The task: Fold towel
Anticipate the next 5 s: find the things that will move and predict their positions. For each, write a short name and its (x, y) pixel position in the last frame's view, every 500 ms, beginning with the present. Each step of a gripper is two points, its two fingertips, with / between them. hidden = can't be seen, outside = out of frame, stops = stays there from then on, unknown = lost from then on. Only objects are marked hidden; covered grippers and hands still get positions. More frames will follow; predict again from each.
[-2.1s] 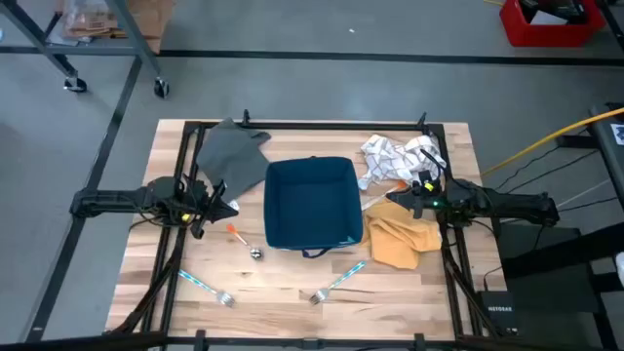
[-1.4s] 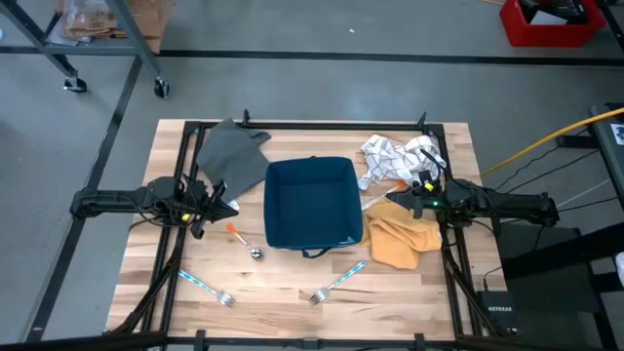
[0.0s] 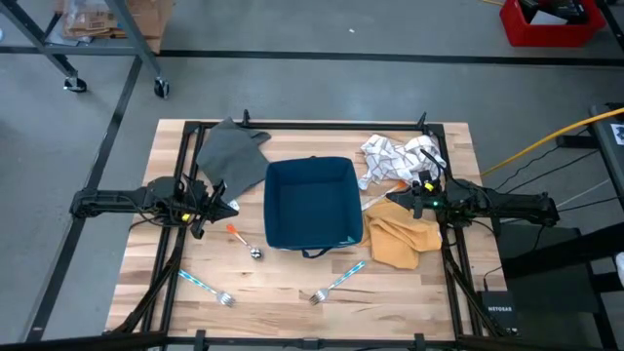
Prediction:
robot's left gripper: (240, 215)/(240, 215) (240, 215)/(240, 215) (240, 215)/(240, 215) (240, 215)/(240, 215) (240, 215)/(240, 215) (240, 215)/(240, 215) (240, 215)/(240, 215) (240, 215)/(240, 215) (240, 214)/(240, 214) (228, 177)/(228, 177) (228, 158)/(228, 158)

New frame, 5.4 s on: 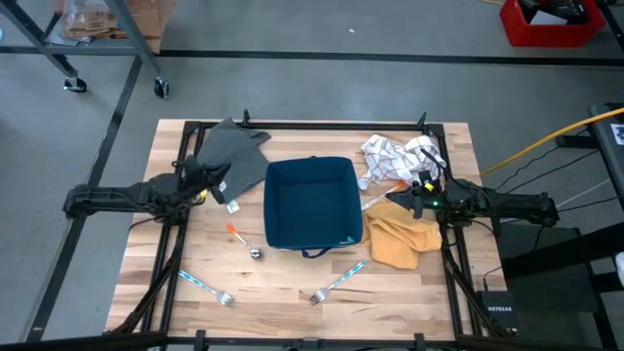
robot's left gripper: (233, 165)/(233, 165) (223, 160)/(223, 160) (224, 191)/(224, 191) (217, 174)/(217, 174) (238, 176)/(238, 176) (235, 192)/(240, 198) (228, 194)/(234, 201) (227, 196)/(233, 203) (232, 197)/(232, 197) (251, 178)/(251, 178) (258, 138)/(258, 138)
robot's right gripper: (385, 196)/(386, 195) (385, 195)/(385, 194) (385, 195)/(386, 194) (386, 194)/(386, 194) (386, 194)/(386, 194) (386, 194)/(386, 194) (386, 194)/(386, 194) (386, 194)/(386, 194) (386, 194)/(386, 194) (386, 193)/(386, 192) (400, 169)/(399, 169)

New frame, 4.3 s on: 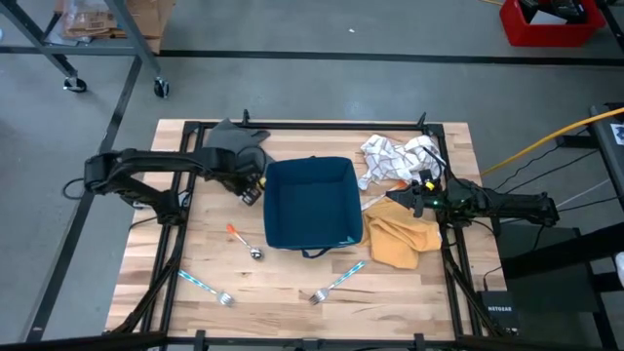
gray towel: (237, 156) (239, 156) (250, 148) (258, 136) (266, 125) (272, 113) (264, 109) (260, 108) stops
robot's left gripper: (245, 186)/(245, 186) (254, 157)/(254, 157) (268, 105)/(268, 105) (257, 53)/(257, 53) (266, 47)/(266, 47) (263, 39)/(263, 39) (241, 25)/(241, 25) stops
robot's right gripper: (386, 194)/(386, 194) (391, 180)/(391, 179) (409, 159)/(408, 158) (419, 150)/(416, 148) (410, 142)/(408, 138) (360, 134)/(363, 128) (299, 143)/(305, 138) (271, 162)/(276, 159) (263, 161)/(270, 158) (266, 155)/(273, 153) (267, 153)/(274, 151)

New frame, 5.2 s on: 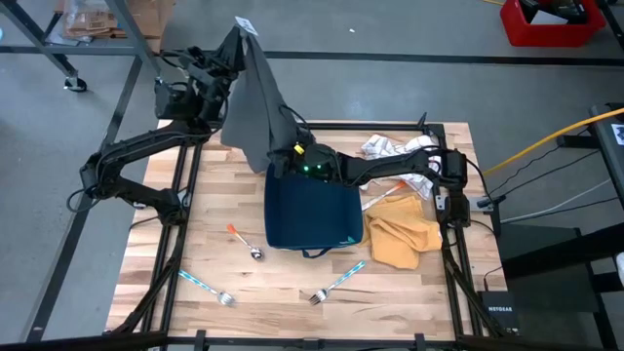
gray towel: (258, 110) (259, 111) (260, 112) (260, 113) (260, 113) (259, 112) (259, 111) (259, 111) (258, 111) (251, 103) (242, 89)
robot's left gripper: (236, 27)/(236, 27) (233, 26)/(233, 26) (233, 27)/(233, 27) (233, 27)/(233, 27) (233, 27)/(233, 27) (234, 27)/(233, 27) (234, 27)/(233, 27) (233, 27)/(233, 27) (232, 27)/(232, 27) (205, 13)/(205, 13) outside
robot's right gripper: (267, 153)/(274, 151) (261, 162)/(267, 160) (260, 157)/(264, 155) (257, 165)/(260, 165) (262, 167)/(269, 166) (259, 155)/(267, 153) (268, 155)/(277, 153) (260, 153)/(268, 151) (260, 154)/(261, 154) (265, 142)/(265, 142) (286, 75)/(286, 75)

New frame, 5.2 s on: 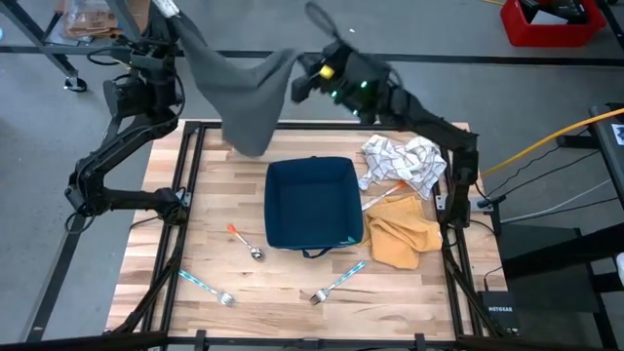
gray towel: (239, 85) (267, 77) (279, 65) (281, 74) (283, 113) (291, 134) (292, 142) (287, 154) (285, 167) (284, 180) (279, 174)
blue fabric basket: (313, 204) (313, 204) (313, 204) (313, 204) (313, 204) (313, 204) (313, 204) (313, 212) (312, 234) (311, 256) (311, 271)
fork with blue handle: (337, 283) (337, 283) (337, 283) (337, 283) (337, 283) (337, 283) (337, 283) (338, 286) (341, 295) (343, 304) (345, 310)
robot's left gripper: outside (184, 2)/(184, 2) (192, 3)/(192, 3) (198, 4)/(198, 4) (256, 70)/(256, 70) (262, 125)/(262, 125) (266, 162)/(266, 162) (267, 205)/(267, 205) (256, 243)/(256, 243) (263, 244)/(263, 244) (245, 156)/(245, 156)
robot's right gripper: (301, 51)/(301, 51) (341, 6)/(342, 6) outside outside (346, 66)/(347, 66) (334, 119)/(334, 119) (327, 153)/(327, 153) (321, 186)/(321, 186) (320, 223)/(320, 223) (320, 215)/(320, 215) (325, 142)/(325, 142)

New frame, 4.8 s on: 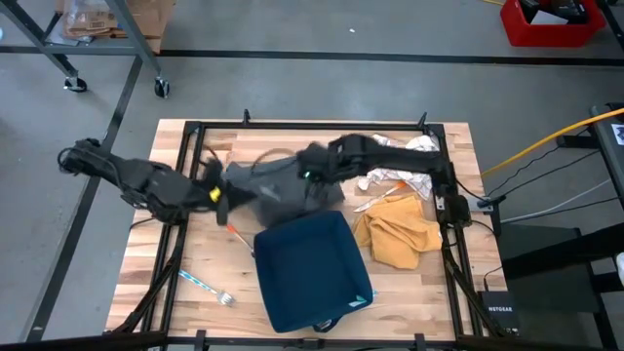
gray towel: (283, 189) (270, 145) (259, 110) (259, 99) (261, 95) (277, 120) (279, 129) (278, 135) (273, 113) (278, 126) (279, 150)
robot's left gripper: (257, 192)/(257, 192) (211, 100)/(211, 100) (170, 61)/(170, 61) (126, 34)/(126, 34) (156, 41)/(156, 41) (174, 68)/(174, 68) (185, 55)/(185, 55) (199, 51)/(199, 51) (201, 45)/(201, 45) (220, 71)/(220, 71) (226, 123)/(226, 123)
robot's right gripper: (325, 169)/(325, 169) (321, 84)/(321, 83) (337, 27)/(337, 27) (356, 1)/(356, 1) (371, 10)/(371, 10) (361, 40)/(361, 40) (370, 22)/(370, 22) (345, 21)/(345, 21) (344, 18)/(344, 18) (342, 59)/(342, 59) (345, 108)/(345, 108)

